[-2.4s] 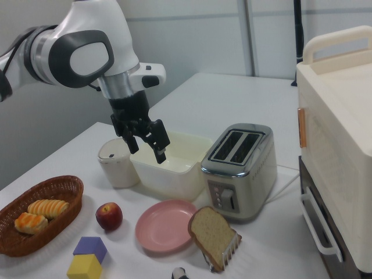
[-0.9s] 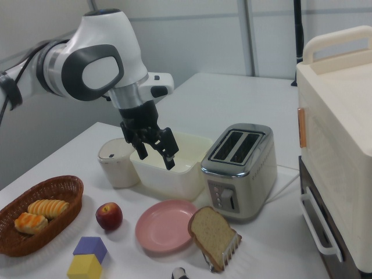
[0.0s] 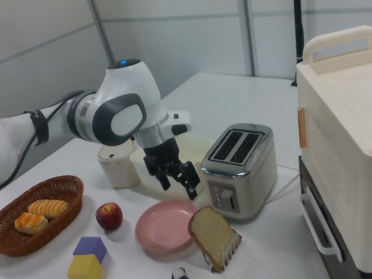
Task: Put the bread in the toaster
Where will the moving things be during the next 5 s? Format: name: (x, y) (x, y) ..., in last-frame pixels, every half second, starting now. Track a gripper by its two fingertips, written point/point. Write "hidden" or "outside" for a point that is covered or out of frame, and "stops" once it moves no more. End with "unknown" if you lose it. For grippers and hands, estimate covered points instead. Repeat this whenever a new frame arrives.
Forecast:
slice of brown bread: (214, 238) (214, 238) (214, 238) (214, 238) (214, 238) (214, 238) (215, 238) (216, 238) (217, 219) (218, 199) (216, 175)
gripper: (193, 197)/(169, 189) (196, 207)/(171, 199) (204, 216)/(179, 209) (210, 221)/(186, 215) (212, 225)/(187, 219) (213, 227)/(189, 221) (207, 228)/(198, 226) (205, 228)/(201, 227) (210, 215)/(207, 214) (206, 191)/(204, 190) (202, 168)/(200, 167)

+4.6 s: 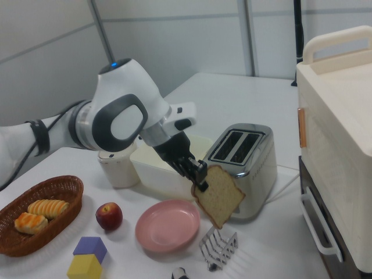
slice of brown bread: (218, 196) (216, 172) (209, 153) (204, 143) (204, 139) (204, 135) (201, 133) (199, 132) (206, 125) (214, 119) (217, 125)
gripper: (205, 188)/(203, 187) (202, 165)/(200, 164) (195, 142)/(193, 141) (190, 138)/(188, 137) (190, 134)/(188, 133) (194, 129)/(191, 128) (187, 122)/(184, 122) (187, 127)/(184, 126) (195, 115)/(193, 114) (203, 115)/(200, 115) (206, 120)/(204, 120)

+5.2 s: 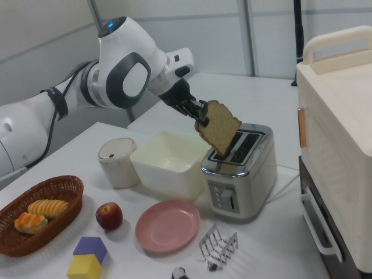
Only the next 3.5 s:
slice of brown bread: (218, 127) (219, 135) (219, 139) (221, 143) (224, 147) stops
gripper: (207, 123)/(204, 123) (207, 133)/(205, 133) (208, 138)/(203, 137) (212, 141)/(192, 138) (201, 130)/(178, 125) (165, 130)/(141, 123) (164, 135)/(139, 127) (158, 135)/(134, 126)

